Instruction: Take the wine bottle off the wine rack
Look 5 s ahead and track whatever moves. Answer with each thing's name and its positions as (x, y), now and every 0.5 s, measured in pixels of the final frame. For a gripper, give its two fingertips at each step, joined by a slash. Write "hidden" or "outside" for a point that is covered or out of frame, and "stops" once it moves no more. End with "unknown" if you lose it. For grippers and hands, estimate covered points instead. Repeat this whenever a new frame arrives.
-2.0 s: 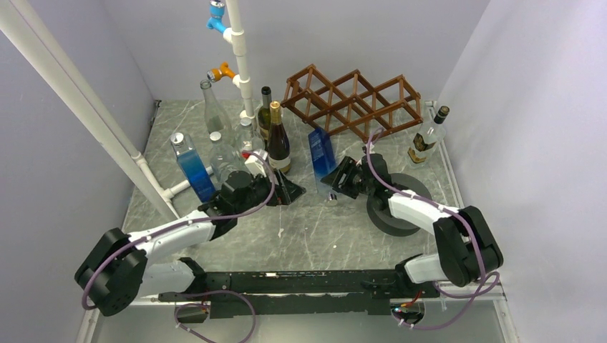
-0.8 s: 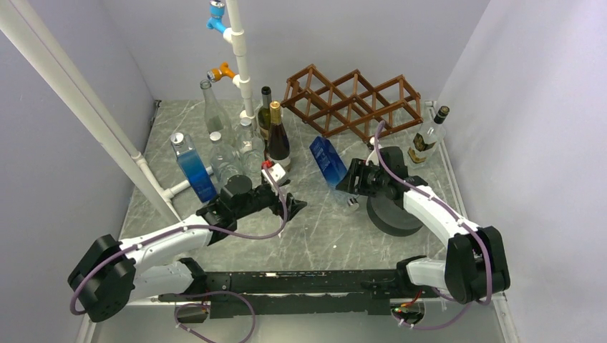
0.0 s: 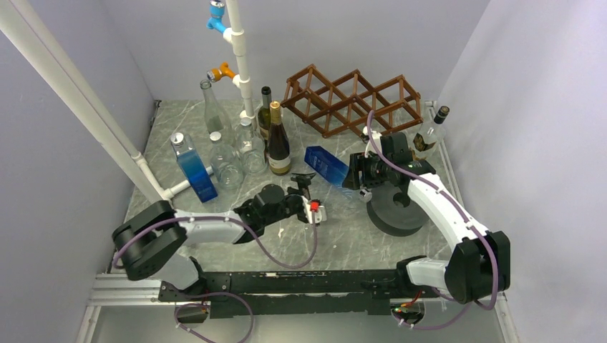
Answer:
blue square glass bottle: (333, 171) (332, 172) (332, 174) (333, 176) (334, 179) (330, 183) (324, 188) (312, 193) (300, 188) (296, 187) (305, 191)
robot's left gripper: (316, 175)/(321, 202) (335, 168)/(339, 195) (346, 166)/(348, 191) (350, 170)/(351, 189) (350, 170)/(351, 189) (345, 172)/(348, 192) (337, 175)/(343, 195) (324, 176)/(333, 194) (301, 168)/(314, 183) (303, 169)/(313, 184) (317, 177)/(323, 193)
robot's right gripper: (344, 184)/(358, 181) (342, 183)/(356, 180) (342, 183)/(356, 179) (344, 182)/(357, 178) (349, 174)/(364, 163) (359, 170)/(373, 145) (361, 177)/(366, 143) (359, 190)/(360, 155) (354, 201)/(355, 169) (351, 194)/(347, 162) (332, 195)/(325, 164)

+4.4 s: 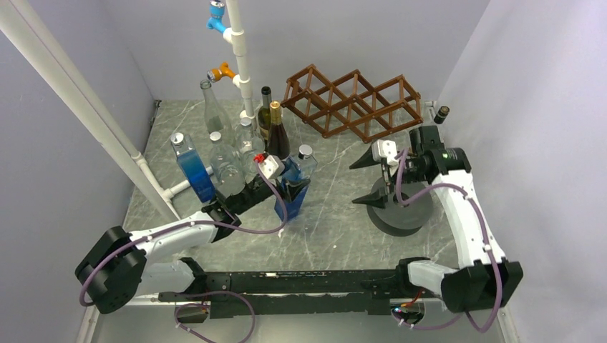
blue square glass bottle: (294, 186) (303, 190) (313, 194) (321, 198) (323, 200) (328, 196) (342, 180) (356, 159) (369, 147) (383, 144) (394, 143)
robot's left gripper: (298, 164)/(310, 179) (316, 177)/(322, 194) (317, 178)/(323, 193) (325, 174)/(330, 191) (327, 177)/(331, 194) (325, 168)/(332, 190) (309, 162)/(320, 188) (289, 172)/(304, 196) (278, 180)/(295, 203) (274, 183)/(291, 205) (274, 183)/(291, 205)
robot's right gripper: (352, 200)/(350, 168) (334, 197)/(326, 165) (324, 188)/(320, 160) (321, 191)/(316, 165) (320, 189)/(316, 171) (324, 184)/(322, 166) (341, 166)/(344, 150) (356, 139)/(365, 126) (370, 126)/(382, 116) (383, 125)/(397, 118) (397, 120)/(413, 115)

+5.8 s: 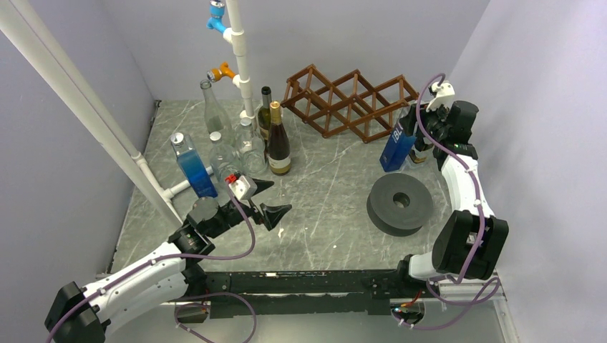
robot's left gripper: (273, 183)/(291, 204) (273, 182)/(290, 204) (272, 183)/(289, 205) (271, 181)/(289, 202) (267, 179)/(287, 198) (262, 177)/(283, 194) (247, 178)/(272, 189) (239, 180)/(265, 189) stops
robot's right gripper: (402, 119)/(419, 116) (399, 118)/(420, 113) (397, 113)/(423, 105) (405, 115)/(434, 104) (415, 126)/(448, 120) (400, 151)/(430, 145) (392, 166)/(419, 164) stops

